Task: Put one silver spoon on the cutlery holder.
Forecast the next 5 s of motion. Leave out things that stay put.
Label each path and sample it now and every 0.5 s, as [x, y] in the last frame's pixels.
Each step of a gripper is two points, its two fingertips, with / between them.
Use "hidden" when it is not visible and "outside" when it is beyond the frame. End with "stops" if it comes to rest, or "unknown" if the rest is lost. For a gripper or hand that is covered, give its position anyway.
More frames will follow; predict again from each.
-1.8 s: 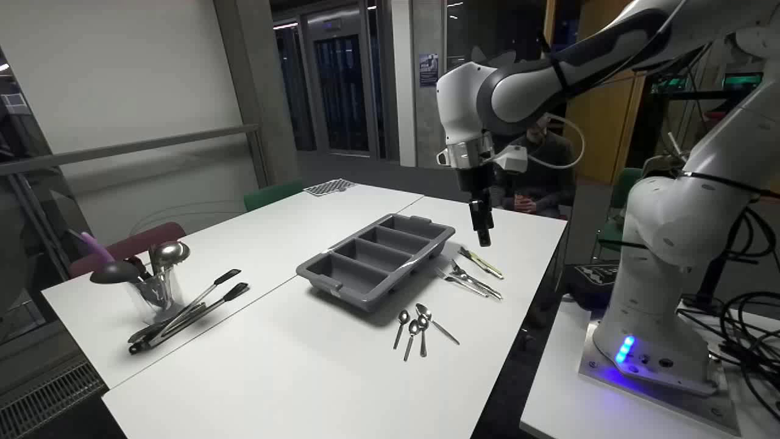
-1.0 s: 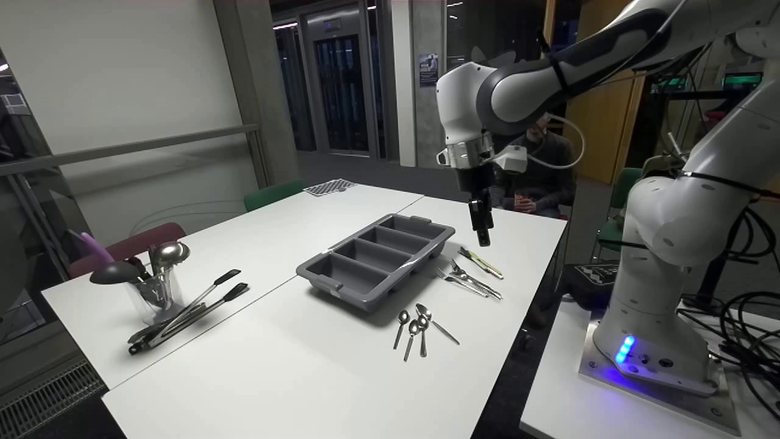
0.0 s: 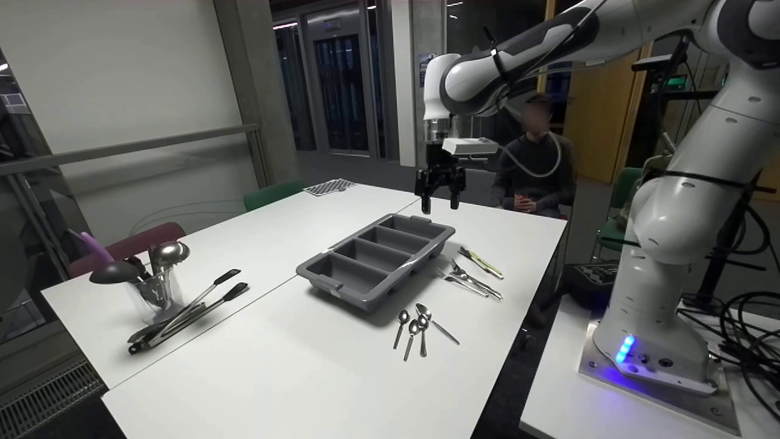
gripper: [453, 209]/[427, 214] [452, 213]/[427, 219] [446, 244]/[421, 247] [438, 253]/[412, 256] [439, 255]/[414, 259] [444, 266]/[418, 271] [447, 274]/[420, 280] [445, 280]/[417, 287] [439, 285]/[411, 290] stops

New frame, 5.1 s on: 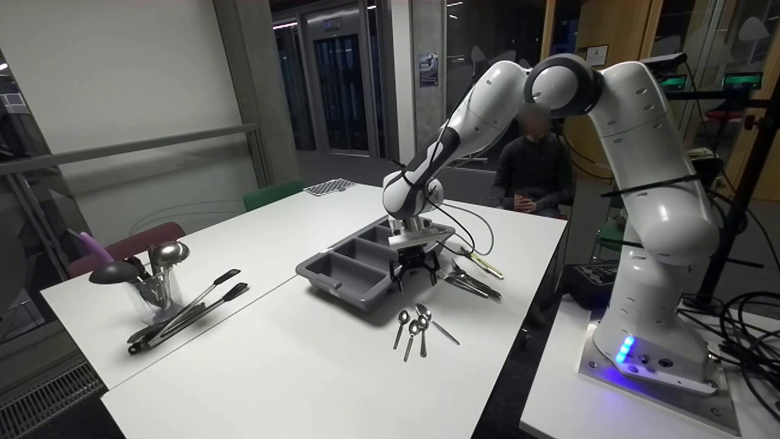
gripper: [433, 285]/[405, 292] [436, 294]/[409, 303] [437, 295]/[410, 302] [438, 296]/[411, 303] [440, 297]/[414, 305] [442, 300]/[414, 307] [448, 302]/[421, 311] [449, 302]/[421, 310] [444, 295]/[416, 302] [441, 290]/[413, 297] [441, 290]/[413, 297]

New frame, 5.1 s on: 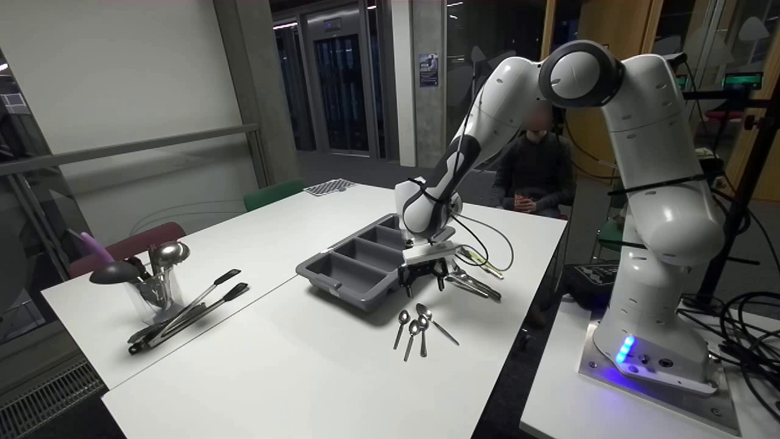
large silver spoon: [435, 323] [435, 323] [435, 323] [435, 323] [435, 323] [435, 323] [437, 323] [443, 324] [448, 324] [452, 324] [455, 323]
gripper: [440, 290]/[412, 297] [437, 292]/[411, 299] [438, 297]/[411, 305] [439, 302]/[412, 310] [442, 306]/[415, 314] [444, 307]/[416, 314] [448, 308]/[420, 315] [455, 307]/[427, 314] [457, 307]/[437, 312] stops

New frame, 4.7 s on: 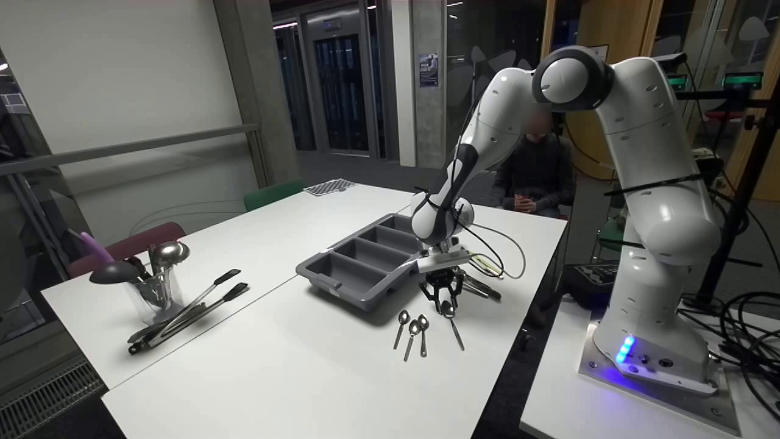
large silver spoon: [453, 324] [456, 323] [465, 306] [476, 257] [464, 224] [435, 221] [421, 229] [419, 232] [419, 232] [420, 229] [407, 220]
gripper: [454, 308]/[441, 311] [455, 307]/[443, 310] [460, 292]/[448, 296] [477, 242]/[466, 249] [454, 206]/[444, 213] [421, 203]/[413, 210] [406, 212]/[399, 218] [405, 217]/[399, 224] [404, 219]/[399, 226] [406, 217]/[401, 223] [403, 193]/[397, 199]

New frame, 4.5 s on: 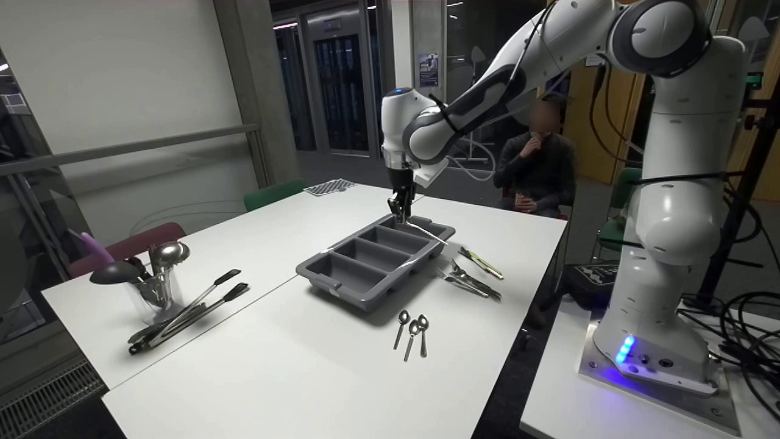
large silver spoon: [420, 229] [406, 220] [392, 210] [379, 202] [373, 216] [367, 230] [370, 237] [375, 240] stops
gripper: [406, 215]/[401, 222] [402, 191]/[396, 197] [383, 180]/[377, 186] [363, 189]/[358, 194] [356, 203]/[350, 208] [352, 216]/[346, 220] [355, 226]/[349, 231] [362, 228]/[355, 233] stops

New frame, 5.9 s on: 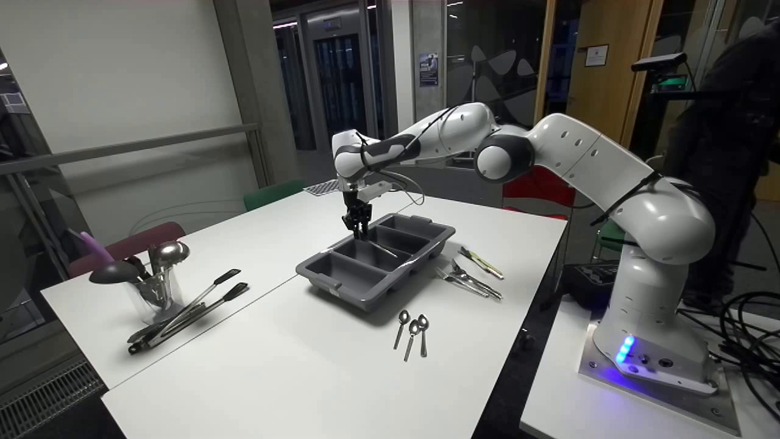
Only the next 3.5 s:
gripper: [366, 235]/[359, 239] [366, 236]/[359, 241] [368, 232]/[353, 243] [362, 224]/[347, 235] [361, 219]/[346, 233] [350, 223]/[334, 238] [365, 238]/[348, 253] [398, 256]/[381, 270]

